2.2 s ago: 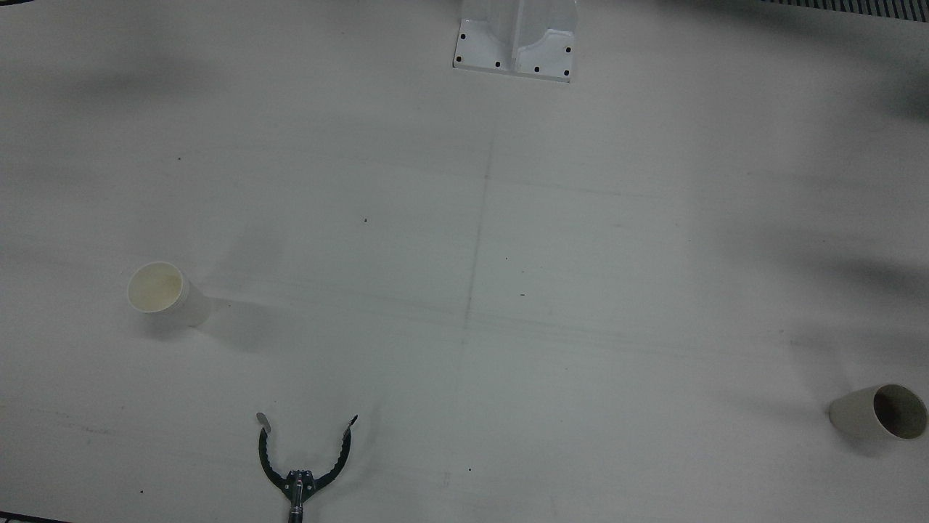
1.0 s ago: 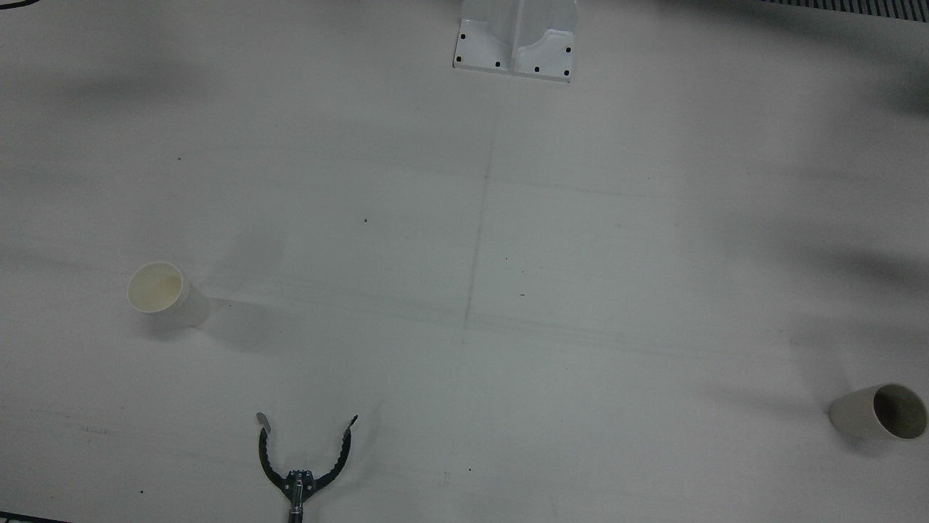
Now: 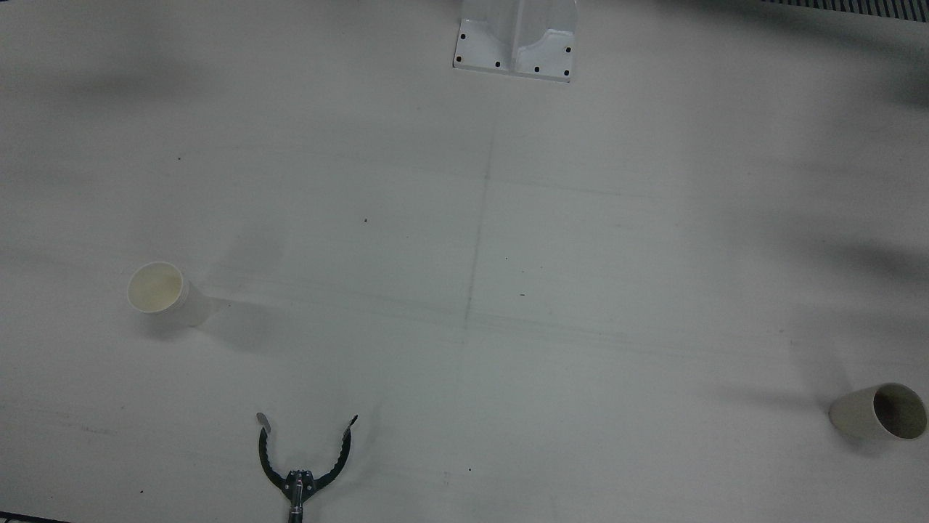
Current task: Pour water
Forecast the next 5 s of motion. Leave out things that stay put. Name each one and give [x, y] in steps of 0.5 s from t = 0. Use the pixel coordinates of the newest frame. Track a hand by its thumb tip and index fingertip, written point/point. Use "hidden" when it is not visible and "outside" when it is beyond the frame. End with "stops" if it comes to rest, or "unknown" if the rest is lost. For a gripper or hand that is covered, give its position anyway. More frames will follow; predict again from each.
right robot hand: outside outside outside outside outside outside outside [909, 350]/[928, 472] [874, 344]/[923, 479] [857, 349]/[913, 491] [846, 357]/[903, 502]

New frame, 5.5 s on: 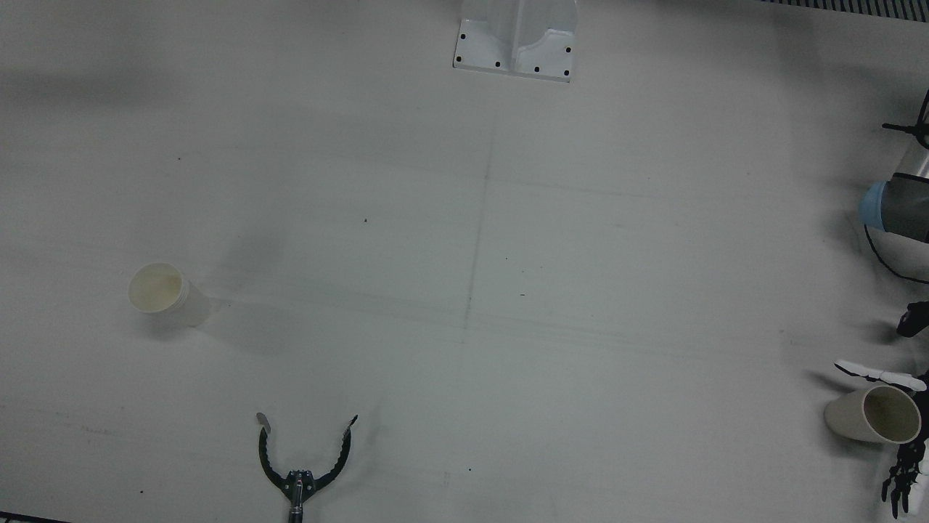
beige cup: [872, 414] [882, 410] [892, 404] [903, 398] [914, 391] [920, 380] [922, 367] stops
left robot hand: outside outside outside outside outside outside outside outside [181, 275]/[96, 350] [193, 273]/[110, 351] [207, 270]/[127, 352]
right robot hand: [836, 365]/[893, 513] [844, 366]/[878, 462] [855, 362]/[876, 428] [873, 350]/[894, 424] [890, 339]/[911, 419] [899, 324]/[922, 410] [901, 306]/[928, 397] [901, 304]/[928, 395] [901, 304]/[928, 394] [899, 306]/[928, 395] [896, 309]/[928, 397]

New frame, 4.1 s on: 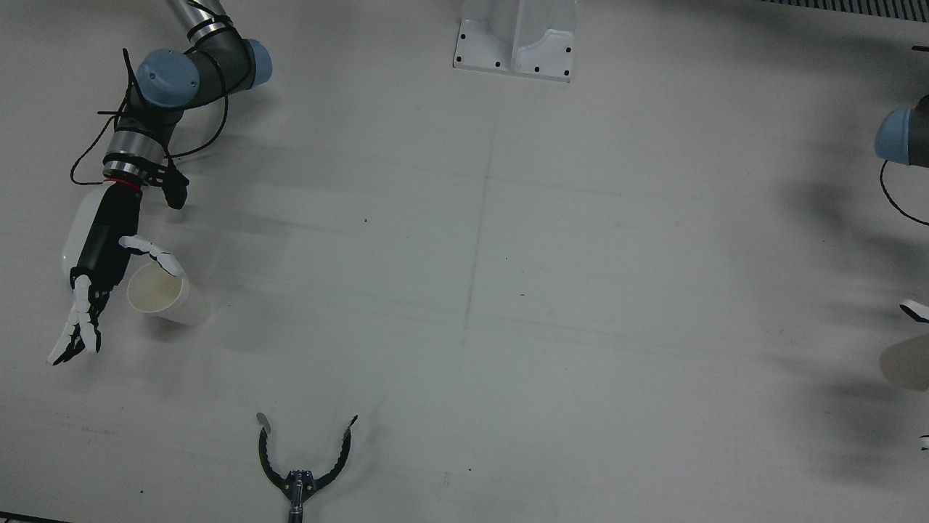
white paper cup: [167, 295] [169, 292] [171, 289] [170, 289] [169, 289] [169, 291] [175, 292] [182, 293] [188, 291] [177, 279] [156, 260]
beige cup: [923, 363] [922, 366] [921, 368] [918, 371] [915, 374] [912, 378] [915, 379] [918, 379] [921, 376] [882, 362] [817, 342]
left robot hand: [181, 275]/[96, 350] [195, 272]/[113, 351] [207, 270]/[128, 351] [201, 268]/[129, 348] [197, 267]/[131, 346] [197, 273]/[136, 347] [205, 283]/[161, 345] [213, 290]/[185, 342] [223, 285]/[208, 331] [217, 272]/[204, 319] [202, 252]/[185, 307]
right robot hand: [901, 304]/[928, 394] [898, 307]/[928, 395] [895, 310]/[928, 397] [889, 313]/[922, 398] [884, 317]/[916, 401] [880, 321]/[912, 405] [882, 323]/[915, 406] [885, 323]/[919, 406] [887, 321]/[924, 405] [849, 307]/[878, 390] [784, 286]/[800, 368]

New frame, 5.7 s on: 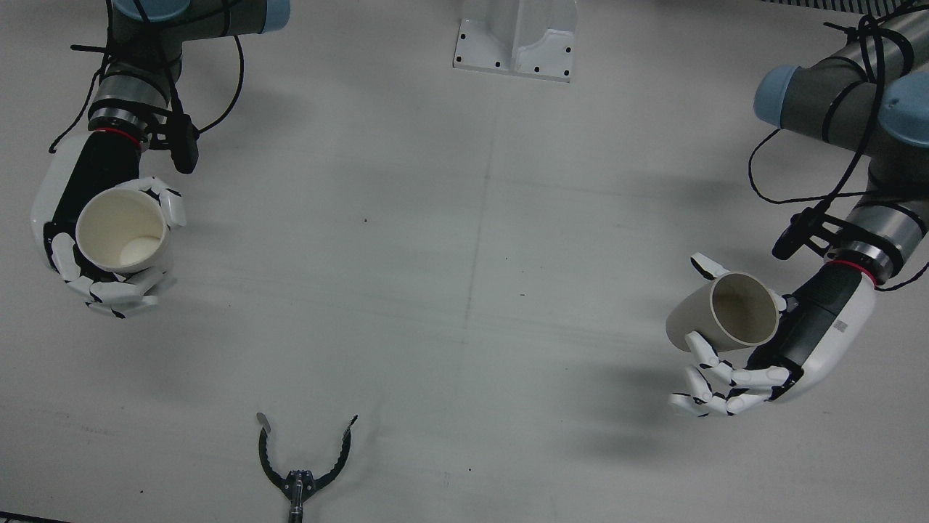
white paper cup: [126, 234] [136, 190] [177, 143] [246, 109] [326, 82] [367, 74] [354, 72] [218, 25] [95, 5] [25, 6] hidden
beige cup: [724, 312] [642, 279] [556, 223] [513, 189] [492, 169] [479, 156] [492, 164] [606, 248] [757, 324] [876, 370] [894, 375]
left robot hand: [180, 225]/[157, 289] [196, 185]/[167, 242] [244, 150]/[210, 193] [296, 110]/[277, 158] [348, 69]/[351, 130] [377, 54]/[391, 120] [366, 55]/[376, 113] [253, 37]/[225, 51] outside outside outside
right robot hand: [692, 257]/[690, 336] [620, 227]/[603, 297] [553, 193]/[519, 236] [518, 170]/[477, 200] [499, 154]/[456, 178] [486, 143]/[443, 164] [497, 148]/[456, 173] [592, 203]/[564, 264] [721, 265]/[718, 347] [825, 311]/[845, 398] [843, 320]/[869, 404]

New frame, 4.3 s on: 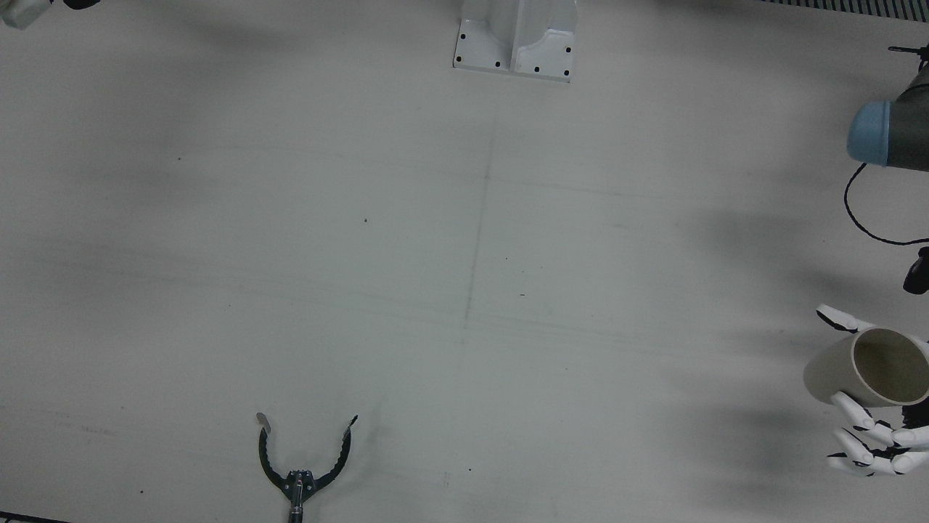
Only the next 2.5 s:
white paper cup: [25, 6] hidden hidden [0, 237] stops
beige cup: [869, 368] [887, 373] [905, 378] [917, 383] hidden hidden
right robot hand: [819, 308]/[836, 395] [837, 317]/[860, 401] [855, 325]/[884, 407] [875, 331]/[908, 412] outside outside

